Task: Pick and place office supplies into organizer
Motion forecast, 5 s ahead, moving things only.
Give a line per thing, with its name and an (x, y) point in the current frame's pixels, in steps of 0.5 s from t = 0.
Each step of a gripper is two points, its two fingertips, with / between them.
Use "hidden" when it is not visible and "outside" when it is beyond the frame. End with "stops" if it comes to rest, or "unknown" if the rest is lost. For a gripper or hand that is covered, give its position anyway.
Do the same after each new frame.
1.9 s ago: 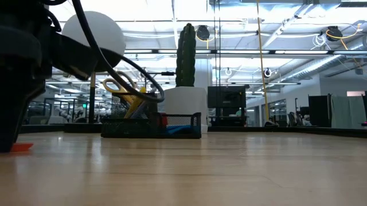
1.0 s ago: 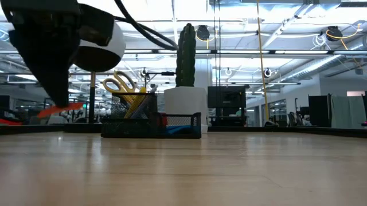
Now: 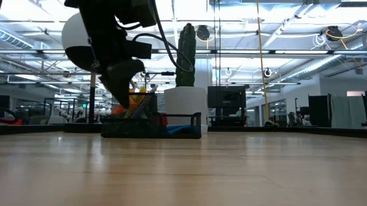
orange utility knife: (124, 108) (125, 109) (129, 122) (131, 131) stops
robot's left gripper: (125, 105)/(127, 106) (126, 107)/(128, 109) (125, 107)/(130, 110) (129, 101)/(134, 104) (145, 36)/(147, 32) (147, 11)/(149, 3) outside outside outside outside outside

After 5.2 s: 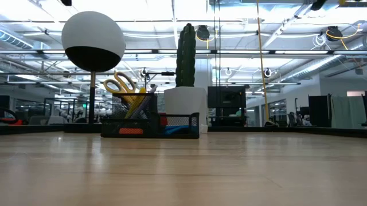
robot's left gripper: outside outside outside outside outside outside outside (83, 20)/(72, 13) (83, 35)/(73, 31) (83, 44)/(73, 41) (84, 46)/(73, 42)
robot's right gripper: outside outside outside outside outside outside outside (281, 43)/(280, 45) (291, 49)/(286, 50) (289, 66)/(284, 66) (289, 67)/(284, 67)

